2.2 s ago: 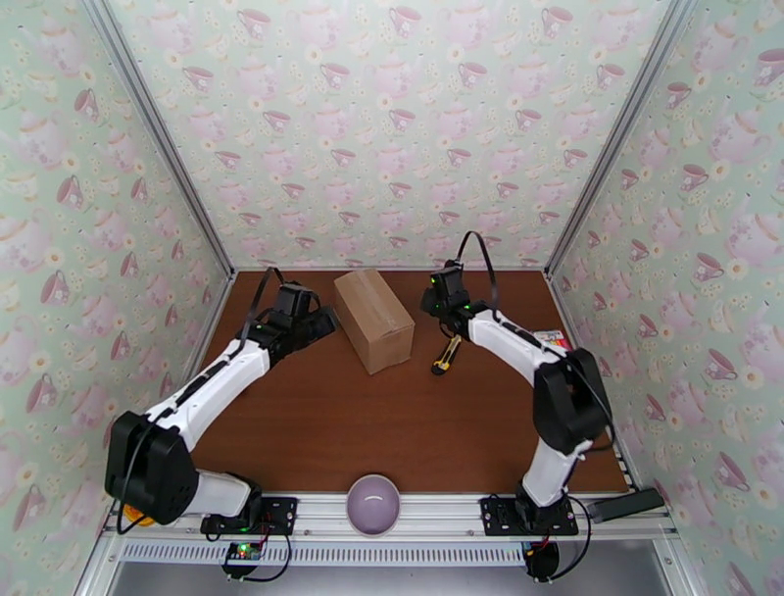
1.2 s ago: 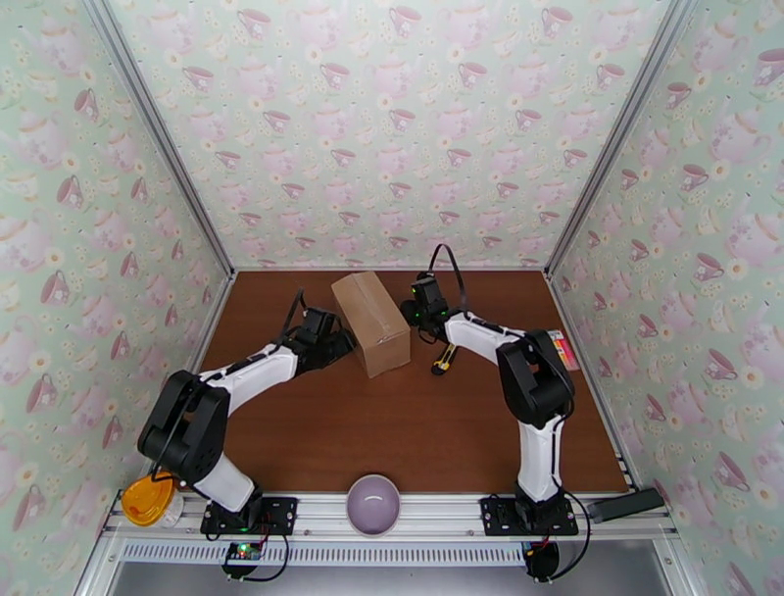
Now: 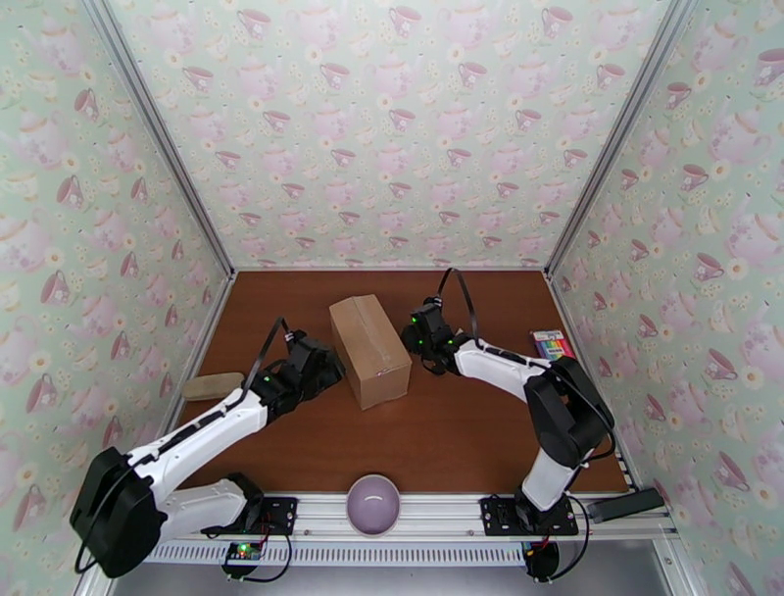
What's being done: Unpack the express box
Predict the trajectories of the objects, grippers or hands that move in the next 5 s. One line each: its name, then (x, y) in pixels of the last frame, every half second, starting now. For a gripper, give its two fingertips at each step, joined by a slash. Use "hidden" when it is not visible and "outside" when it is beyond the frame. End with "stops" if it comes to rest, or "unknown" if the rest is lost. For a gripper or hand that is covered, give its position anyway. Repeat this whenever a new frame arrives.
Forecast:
left gripper: (339, 367)/(343, 374) (352, 345)/(356, 354) (362, 328)/(366, 337) (358, 328)/(362, 338) stops
right gripper: (403, 338)/(404, 331) (406, 327)/(407, 318) (405, 318)/(406, 309) (391, 323)/(391, 314) (376, 327)/(376, 318) (365, 331)/(365, 323) (361, 335)/(361, 328) (361, 338)/(360, 330) (362, 340)/(361, 333) (364, 342)/(363, 336) (369, 340)/(368, 334)

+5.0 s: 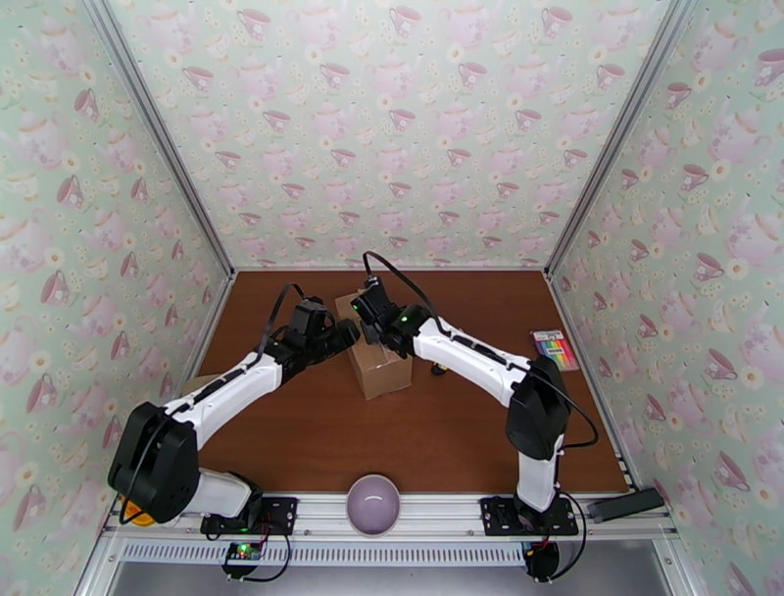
black-haired plush doll: hidden hidden hidden (377, 340) (377, 340) (375, 339) (371, 339) (369, 341) (365, 342) (361, 343) (359, 343)
right gripper: (369, 340)/(368, 334) (379, 333)/(378, 326) (389, 326)/(388, 319) (399, 319)/(398, 311) (406, 323)/(405, 316) (402, 326)/(402, 319) (399, 327)/(399, 320) (398, 329)/(398, 322) stops

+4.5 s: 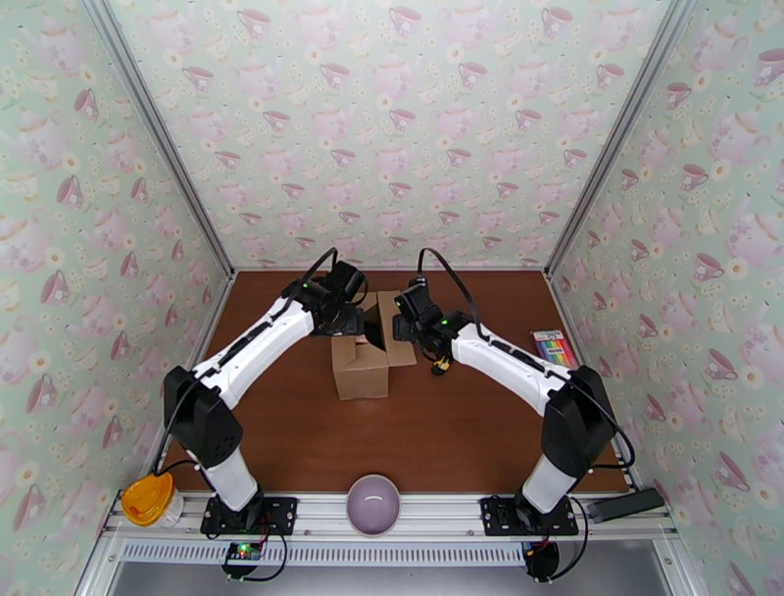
brown cardboard box: (364, 345) (363, 345) (361, 345) (358, 345) (353, 345) (348, 345) (345, 344) (351, 341) stops
left gripper: (361, 327)/(361, 334) (351, 327)/(351, 333) (341, 326)/(341, 332) (330, 326)/(330, 332) (322, 330)/(322, 336) (318, 334)/(319, 340) (314, 334)/(317, 341) (315, 334)/(319, 341) (316, 335)/(320, 341) (314, 341)/(317, 347) (319, 352)/(323, 358)

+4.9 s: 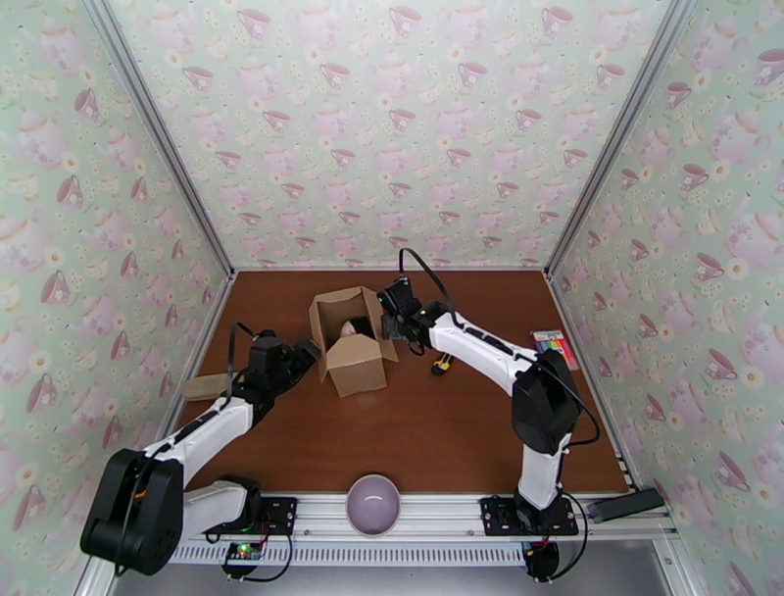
left gripper: (315, 349)/(318, 356) (330, 358)/(334, 364) (345, 366)/(350, 373) (357, 370)/(362, 378) (367, 372)/(372, 382) (359, 365)/(365, 377) (333, 314)/(337, 327) (341, 304)/(341, 314) (341, 309)/(341, 317) (337, 311)/(337, 318) (330, 310)/(330, 317)
right gripper: (383, 334)/(383, 326) (377, 320)/(377, 312) (370, 306)/(370, 298) (367, 297)/(367, 289) (366, 290)/(366, 282) (370, 289)/(370, 280) (368, 298)/(368, 288) (370, 300)/(370, 290) (371, 302)/(371, 293) (367, 308)/(367, 300) (360, 318)/(360, 310)

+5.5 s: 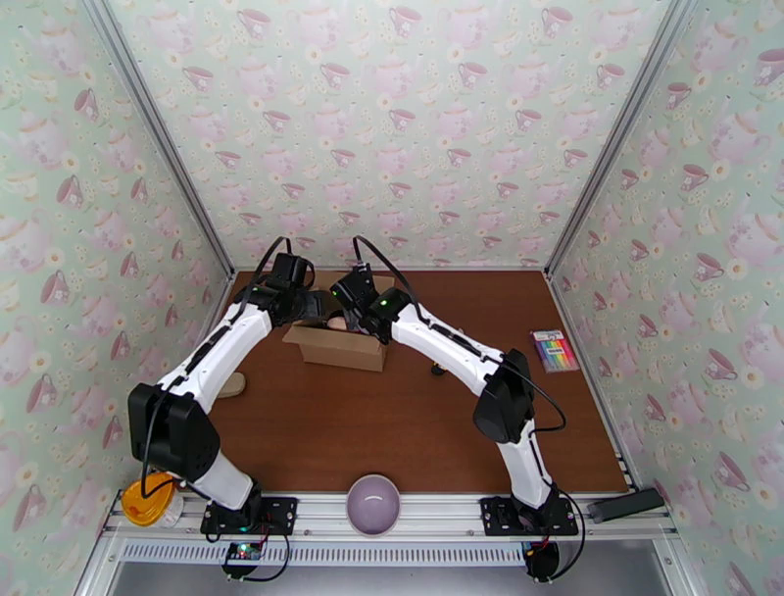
brown cardboard box: (343, 325) (348, 324) (354, 324) (354, 324) (354, 323) (355, 323) (354, 320) (353, 313) (359, 311) stops
black-haired plush doll: (345, 325) (350, 325) (358, 326) (361, 326) (361, 325) (361, 323) (359, 319) (358, 313) (364, 311) stops
left gripper: (323, 309)/(323, 316) (318, 304)/(318, 312) (308, 304)/(309, 313) (299, 311)/(300, 320) (293, 317)/(295, 325) (295, 320)/(296, 329) (300, 323)/(301, 330) (304, 316)/(305, 324) (304, 302)/(306, 310) (302, 287)/(306, 296) (299, 278)/(303, 288)
right gripper: (353, 329)/(352, 321) (361, 330)/(360, 322) (378, 329)/(376, 322) (395, 326)/(394, 319) (402, 324)/(401, 317) (402, 319)/(401, 311) (398, 315)/(398, 308) (396, 307)/(397, 299) (392, 301)/(393, 293) (378, 276)/(378, 266) (361, 287)/(360, 273)

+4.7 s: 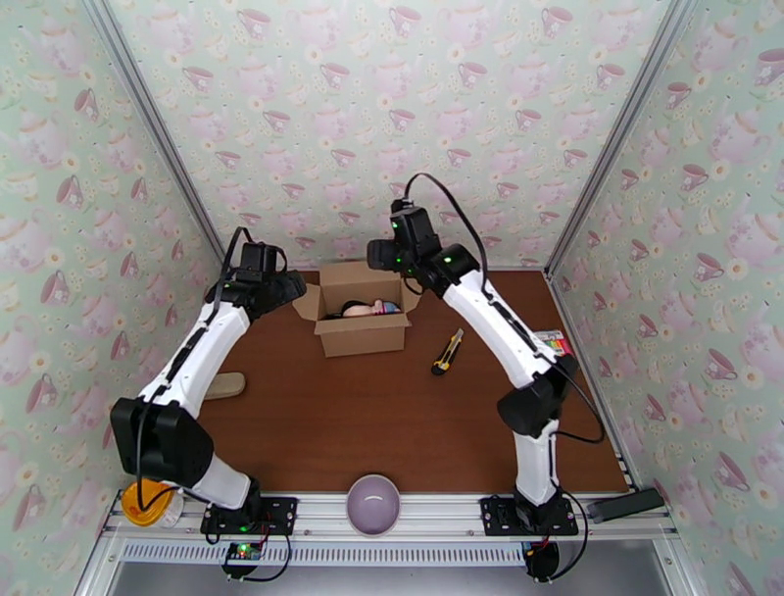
black-haired plush doll: (366, 310) (366, 310) (366, 310) (366, 309) (366, 308) (369, 297) (372, 284) (371, 270) (366, 261) (368, 283) (368, 337)
left gripper: (301, 281)/(305, 291) (297, 276)/(302, 287) (295, 277)/(300, 288) (293, 279)/(298, 290) (291, 282)/(296, 293) (289, 283)/(294, 294) (288, 285)/(293, 296) (288, 287)/(293, 298) (284, 287)/(289, 298) (275, 297)/(280, 308) (271, 309)/(276, 320)
right gripper: (369, 261)/(369, 250) (357, 304)/(354, 289) (356, 314)/(354, 299) (358, 315)/(356, 302) (360, 316)/(358, 305) (364, 303)/(364, 292) (369, 286)/(369, 275) (369, 272)/(369, 261) (370, 267)/(370, 255) (376, 289)/(376, 276) (376, 340)/(375, 327)

